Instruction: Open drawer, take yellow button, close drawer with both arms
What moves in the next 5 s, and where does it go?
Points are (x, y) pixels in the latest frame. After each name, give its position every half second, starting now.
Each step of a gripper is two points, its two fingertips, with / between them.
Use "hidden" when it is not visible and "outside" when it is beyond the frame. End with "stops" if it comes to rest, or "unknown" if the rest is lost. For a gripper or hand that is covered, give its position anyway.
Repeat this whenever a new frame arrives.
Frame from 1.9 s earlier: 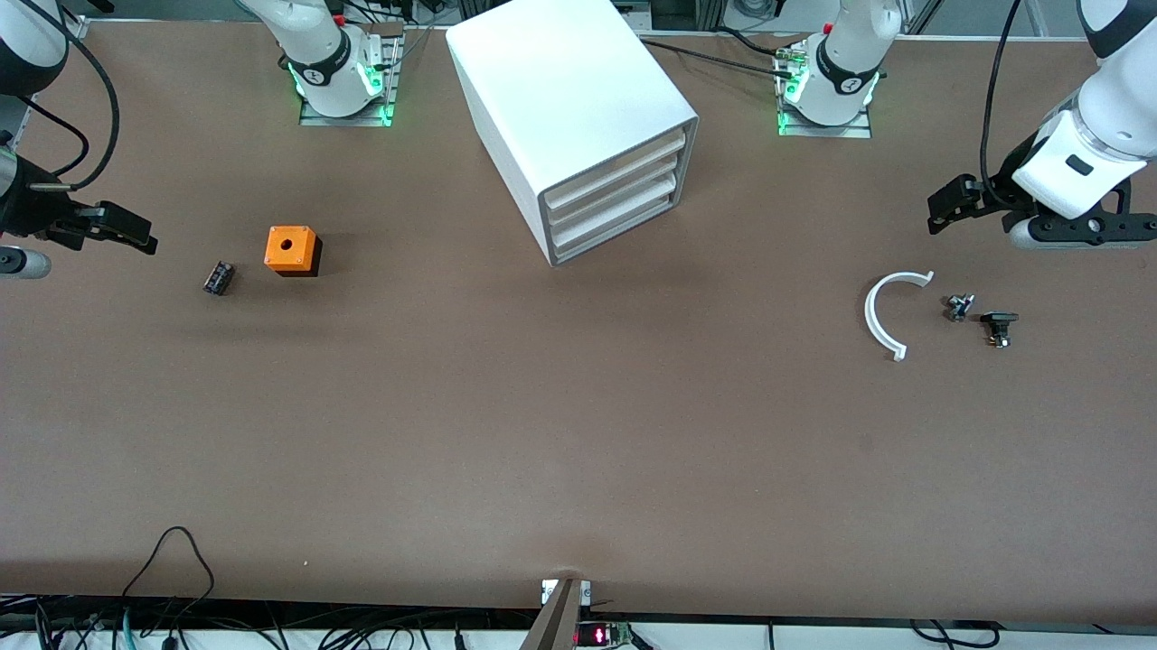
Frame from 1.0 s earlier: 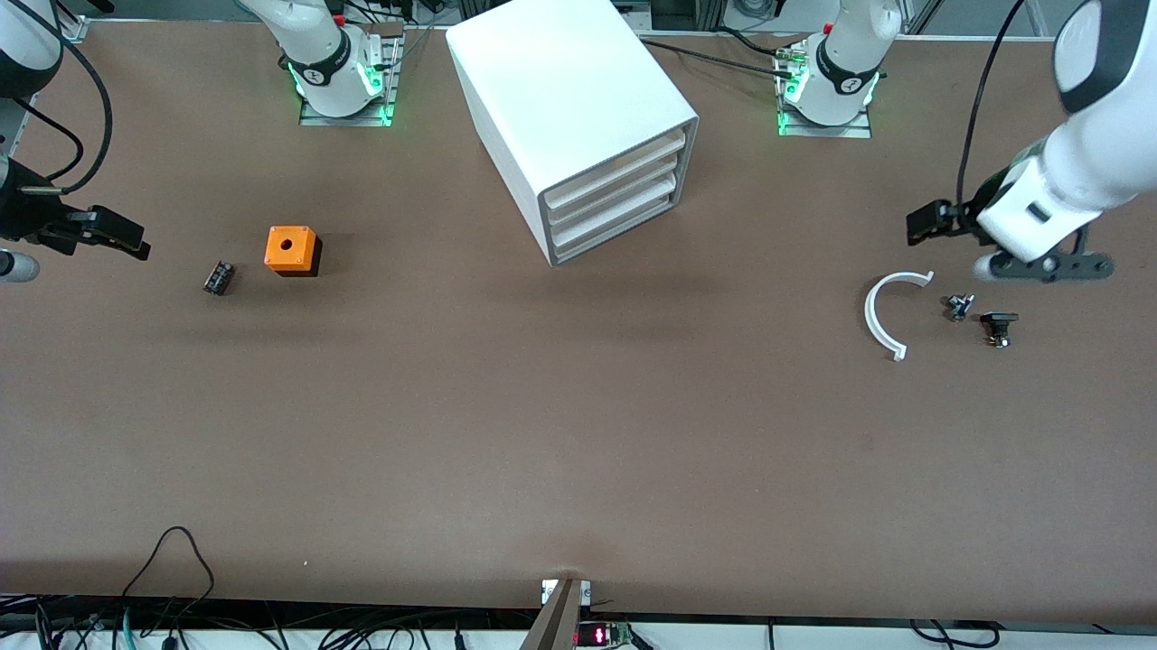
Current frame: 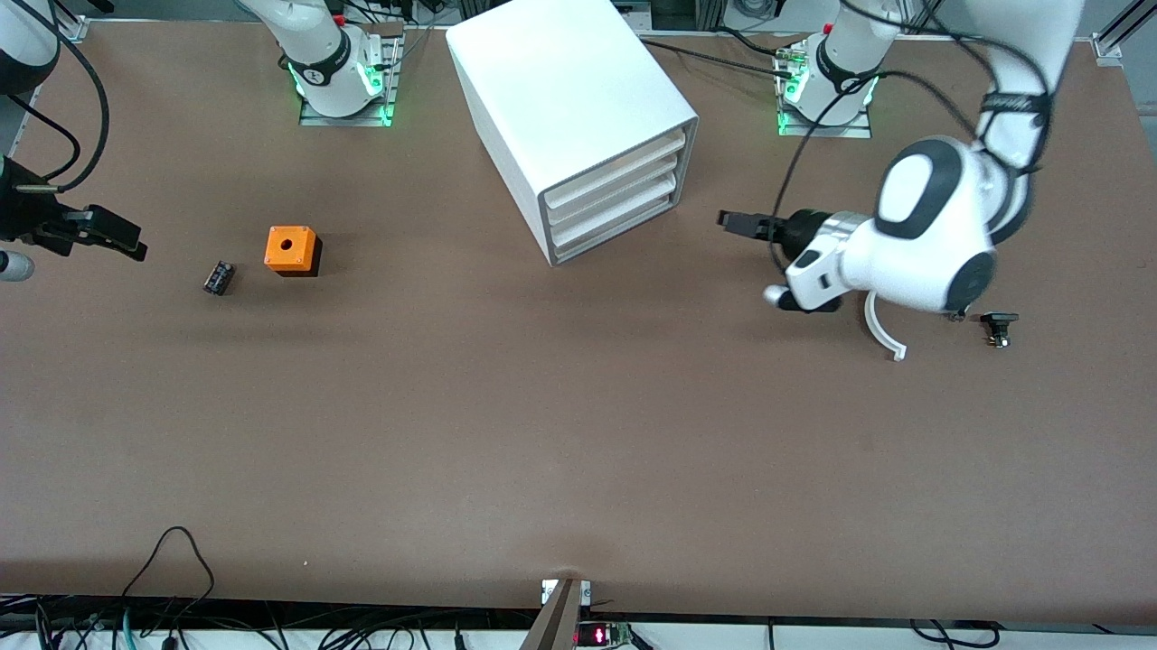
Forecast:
white drawer: (597, 125) (597, 125) (597, 125) (602, 133) (616, 157) (631, 181) (640, 196) (645, 206) stops
yellow push button with black body: hidden hidden hidden hidden hidden (634, 206) (641, 216) (647, 227) stops
robot's left gripper: (718, 217)/(759, 222) (642, 193)/(679, 195) (630, 172)/(666, 181) (637, 159)/(668, 177) (637, 158)/(654, 170) (660, 187)/(667, 194) (695, 232)/(708, 242) (827, 277)/(867, 302) (966, 222)/(1036, 235) (952, 226)/(1022, 229) (955, 226)/(1025, 229)
robot's right gripper: (71, 249)/(140, 254) (72, 250)/(141, 255) (73, 250)/(141, 255) (73, 250)/(141, 255) (73, 250)/(141, 255) (101, 260)/(169, 262) (246, 297)/(312, 282) (462, 288)/(516, 251) (572, 268)/(609, 223) (617, 237)/(638, 190) (612, 237)/(622, 187)

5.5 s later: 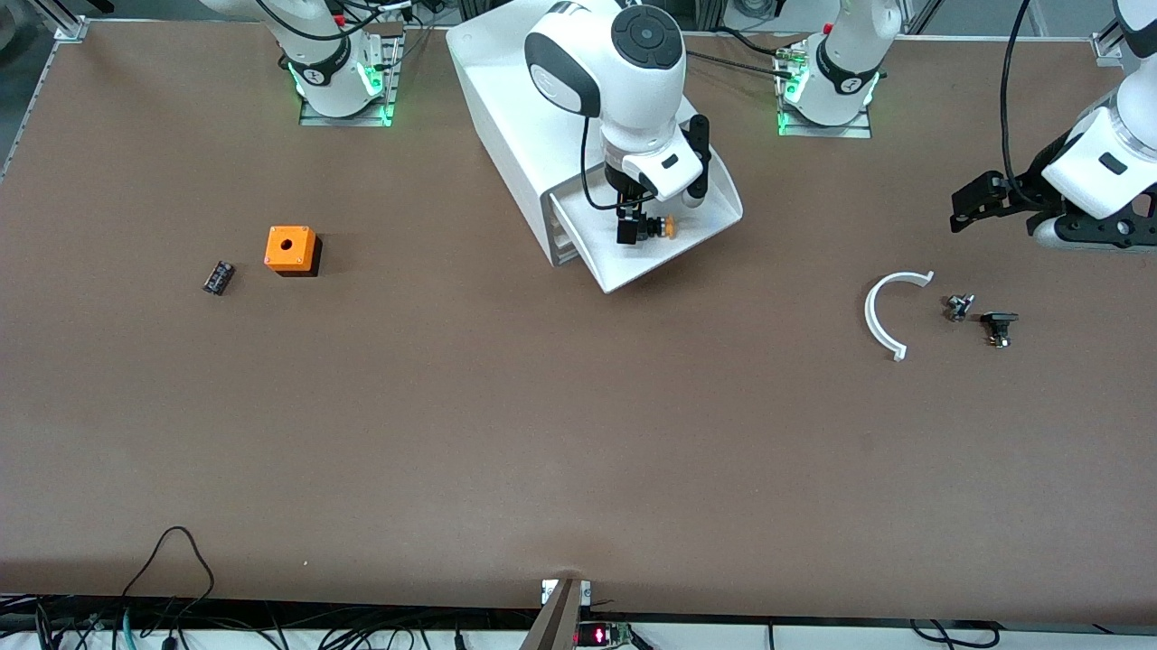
white drawer: (645, 206) (645, 206) (645, 206) (645, 206) (645, 206) (645, 206) (645, 206) (627, 177) (605, 141) (602, 135) (599, 129)
yellow push button with black body: (647, 227) (647, 227) (648, 227) (649, 227) (638, 237) hidden hidden hidden (322, 365) stops
robot's left gripper: (955, 226)/(1025, 229) (955, 226)/(1025, 229) (955, 226)/(1025, 229) (953, 227)/(1023, 230) (936, 236)/(1004, 243) (849, 284)/(907, 283) (741, 299)/(792, 288) (664, 246)/(715, 234) (626, 195)/(675, 185) (625, 192)/(674, 182) (736, 282)/(786, 270)
robot's right gripper: (625, 240)/(629, 190) (627, 249)/(630, 200) (633, 242)/(634, 214) (641, 235)/(642, 214) (583, 282)/(594, 263) (413, 361)/(434, 347) (345, 360)/(367, 351) (308, 370)/(329, 361) (306, 362)/(327, 353) (276, 368)/(328, 353) (256, 354)/(314, 339)

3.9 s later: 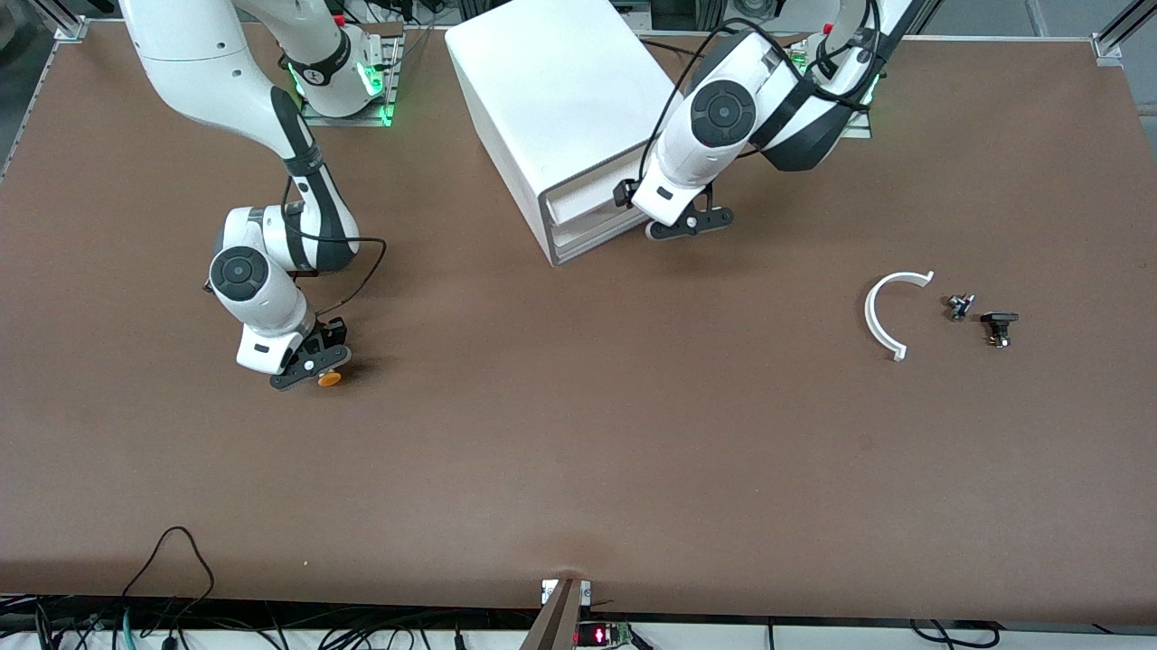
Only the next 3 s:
robot's left gripper: (629, 202)/(678, 191) (622, 187)/(670, 177) (702, 261)/(751, 249) (861, 272)/(914, 255) (919, 226)/(984, 210) (923, 232)/(987, 216) (927, 233)/(992, 222)
robot's right gripper: (308, 362)/(327, 354) (284, 370)/(330, 355) (262, 362)/(318, 346) (229, 309)/(293, 303) (114, 285)/(179, 282) (93, 261)/(161, 259) (102, 249)/(167, 246)

